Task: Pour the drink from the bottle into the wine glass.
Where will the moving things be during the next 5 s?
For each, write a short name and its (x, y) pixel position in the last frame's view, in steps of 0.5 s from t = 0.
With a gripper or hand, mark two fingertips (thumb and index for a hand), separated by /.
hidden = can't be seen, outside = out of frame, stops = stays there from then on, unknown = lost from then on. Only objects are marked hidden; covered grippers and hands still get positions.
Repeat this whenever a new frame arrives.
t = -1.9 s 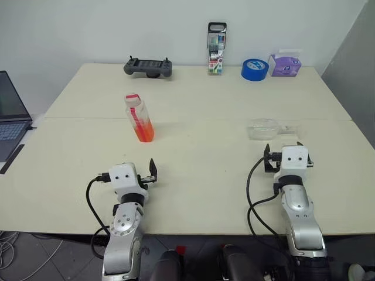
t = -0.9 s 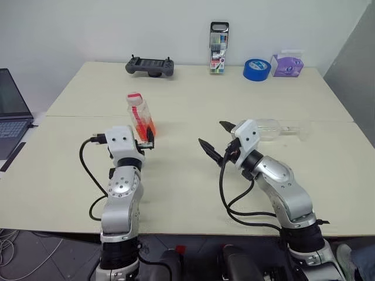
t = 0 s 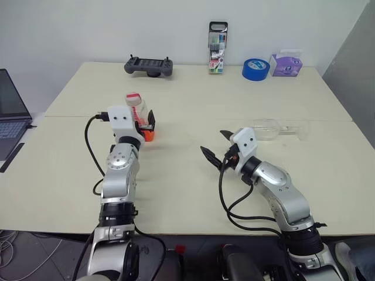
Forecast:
clear bottle with orange drink: (140, 120) (140, 120) (140, 120) (192, 126) (195, 136) (196, 140) (205, 147) (212, 146) (203, 133) stops
bottle cap with red stripe: (133, 99) (133, 99) (133, 99) (190, 102) (195, 113) (197, 117) (208, 124) (214, 125) (204, 111) stops
left gripper: (125, 112)/(152, 109) (127, 108)/(154, 106) (129, 108)/(147, 106) (184, 112)/(203, 118) (187, 122)/(206, 130) (189, 126)/(207, 134) (200, 131)/(219, 141) (207, 131)/(226, 141) (197, 118)/(216, 125) stops
right gripper: (200, 146)/(220, 131) (194, 146)/(213, 129) (193, 143)/(212, 127) (192, 101)/(217, 84) (186, 114)/(212, 98) (186, 120)/(207, 108) (200, 130)/(210, 116) (202, 146)/(212, 115) (197, 126)/(222, 114) (189, 115)/(216, 105) (192, 111)/(209, 105)

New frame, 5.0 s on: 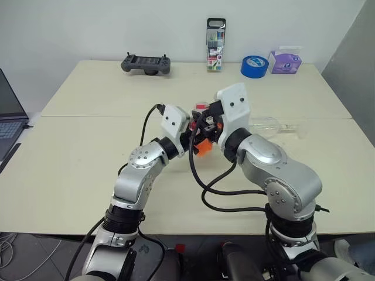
right gripper: (192, 111)/(209, 105) (201, 120)/(209, 104) (192, 129)/(202, 102) (187, 123)/(207, 104) (186, 114)/(210, 102) (186, 108)/(207, 102) (192, 113)/(218, 101) (196, 118)/(222, 105) (202, 121)/(226, 108) (191, 116)/(217, 106) (189, 115)/(208, 108)

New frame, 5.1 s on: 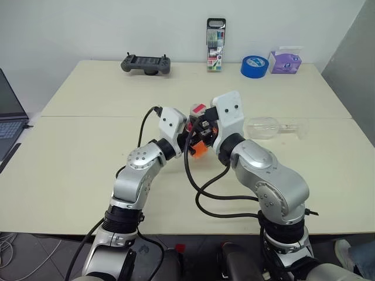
clear bottle with orange drink: (199, 133) (199, 133) (206, 139) (213, 147) (214, 151) (206, 143) (206, 143) (207, 143) (212, 146) (214, 147) (207, 144)
bottle cap with red stripe: (199, 111) (199, 111) (207, 118) (216, 126) (218, 131) (207, 122) (207, 122) (209, 122) (214, 124) (217, 125) (210, 122)
left gripper: (192, 119)/(210, 127) (192, 119)/(211, 127) (200, 126)/(218, 134) (209, 133)/(227, 143) (210, 138)/(228, 148) (199, 130)/(218, 139) (199, 129)/(219, 137) (200, 130)/(219, 138) (206, 132)/(225, 141) (209, 133)/(227, 143) (201, 130)/(220, 138)
right gripper: (189, 115)/(207, 108) (184, 111)/(207, 105) (195, 121)/(212, 111) (209, 134)/(218, 119) (219, 149)/(224, 124) (204, 139)/(220, 117) (191, 125)/(211, 107) (187, 117)/(210, 106) (196, 123)/(220, 108) (203, 128)/(227, 114) (196, 129)/(222, 118)

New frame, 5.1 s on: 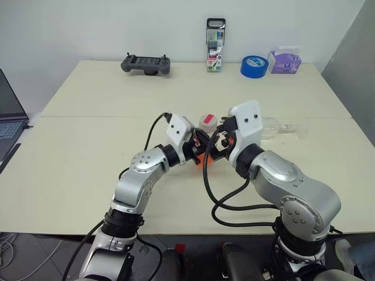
right gripper: (195, 129)/(221, 118) (196, 124)/(215, 115) (202, 125)/(209, 113) (208, 132)/(212, 113) (212, 142)/(219, 115) (199, 129)/(215, 107) (192, 118)/(212, 101) (190, 114)/(212, 100) (196, 119)/(218, 103) (199, 125)/(220, 108) (191, 128)/(209, 112)

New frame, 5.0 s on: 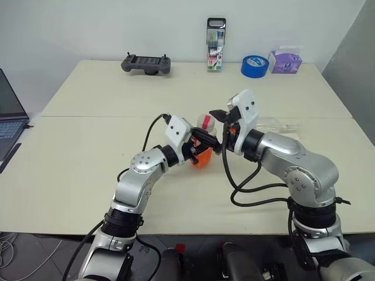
clear bottle with orange drink: (203, 143) (204, 141) (206, 139) (204, 140) (205, 138) (196, 135) (171, 124) (138, 119) (131, 122) stops
bottle cap with red stripe: (206, 122) (208, 119) (221, 120) (275, 139) (294, 165) (307, 169) stops
left gripper: (197, 130)/(215, 139) (198, 129)/(217, 137) (199, 127)/(218, 135) (198, 125)/(217, 133) (199, 122)/(218, 130) (189, 119)/(208, 126) (162, 109)/(181, 114) (125, 105)/(144, 106) (118, 108)/(139, 111) (114, 113)/(142, 117) (117, 126)/(144, 129)
right gripper: (191, 128)/(209, 112) (193, 124)/(210, 111) (207, 121)/(223, 112) (260, 137)/(278, 131) (283, 164)/(304, 159) (290, 157)/(321, 157) (263, 135)/(290, 132) (197, 135)/(217, 124) (183, 145)/(201, 131) (184, 146)/(203, 131) (189, 146)/(207, 132)

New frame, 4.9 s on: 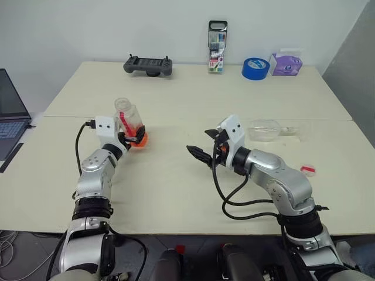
clear wine glass: (274, 129) (274, 129) (274, 129) (274, 129) (274, 130) (262, 120) (234, 111) (206, 124) (197, 124) (199, 123) (200, 122)
left gripper: (116, 122)/(144, 125) (119, 142)/(145, 146) (188, 157)/(205, 172) (197, 155)/(213, 170) (199, 153)/(216, 168) (187, 156)/(204, 170) (151, 156)/(171, 169) (156, 154)/(177, 167) (152, 154)/(172, 167) (149, 154)/(170, 166) (139, 153)/(162, 163)
right gripper: (186, 146)/(204, 131) (199, 148)/(217, 134) (261, 143)/(285, 122) (273, 137)/(288, 117) (282, 132)/(286, 120) (269, 125)/(271, 115) (224, 125)/(233, 122) (199, 133)/(207, 130) (192, 134)/(200, 131) (195, 144)/(215, 133) (206, 154)/(226, 140)
human hand: outside outside outside (18, 273)/(28, 241) (29, 267)/(34, 243) outside outside outside outside outside outside

